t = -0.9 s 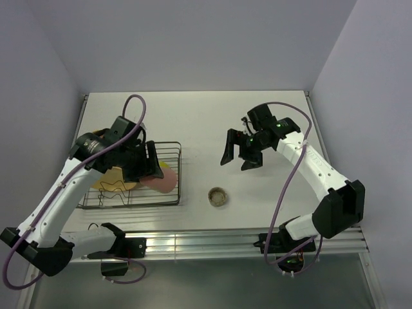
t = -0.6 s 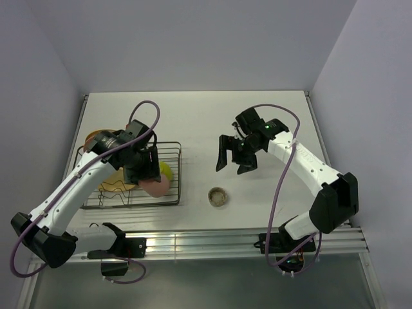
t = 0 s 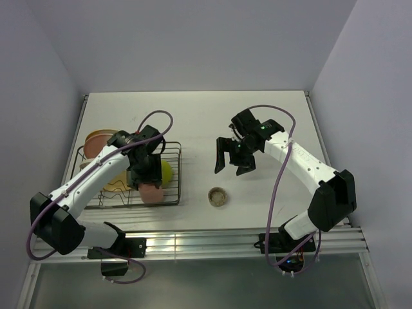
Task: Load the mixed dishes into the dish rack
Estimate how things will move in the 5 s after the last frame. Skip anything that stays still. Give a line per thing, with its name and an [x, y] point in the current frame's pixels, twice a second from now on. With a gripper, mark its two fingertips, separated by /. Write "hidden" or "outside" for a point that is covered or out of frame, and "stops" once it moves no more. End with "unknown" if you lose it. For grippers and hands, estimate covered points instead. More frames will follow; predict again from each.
pink cup: [150, 191] [140, 191] stops
small speckled beige cup: [218, 196] [218, 196] [218, 196] [218, 196] [216, 196] [193, 157] [191, 140] [189, 137] [187, 137] [175, 147] [164, 169]
robot's left gripper: [140, 189]/[157, 187] [130, 191]/[148, 188] [129, 192]/[148, 188] [124, 189]/[148, 183] [133, 165]/[157, 155] [169, 152]/[184, 145] [175, 136]/[185, 134] [183, 135]/[194, 134] [186, 134]/[193, 135] [172, 146]/[184, 143] [156, 169]/[172, 167]
robot's right gripper: [216, 172]/[236, 174] [218, 180]/[237, 181] [218, 194]/[237, 193] [219, 195]/[236, 194] [224, 198]/[224, 198] [196, 163]/[197, 163] [186, 145]/[186, 146] [182, 145]/[181, 146] [180, 144]/[180, 145] [196, 148]/[197, 167] [214, 152]/[229, 163]

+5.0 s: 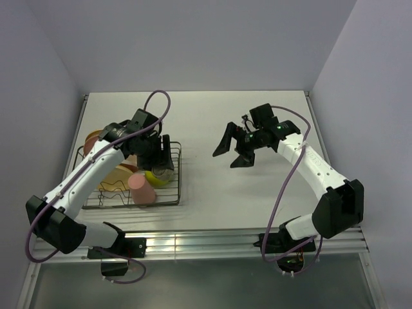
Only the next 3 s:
small speckled beige cup: [163, 171] [163, 183] [165, 187] [166, 189] stops
robot's left gripper: [156, 170]/[172, 168] [156, 182]/[172, 182] [159, 186]/[175, 186] [159, 188]/[174, 189] [154, 189]/[175, 190] [156, 181]/[179, 184] [163, 162]/[187, 163]
robot's right gripper: [214, 155]/[230, 165] [220, 159]/[236, 170] [222, 162]/[238, 172] [223, 168]/[240, 177] [224, 169]/[241, 179] [224, 170]/[241, 179] [225, 174]/[242, 182]

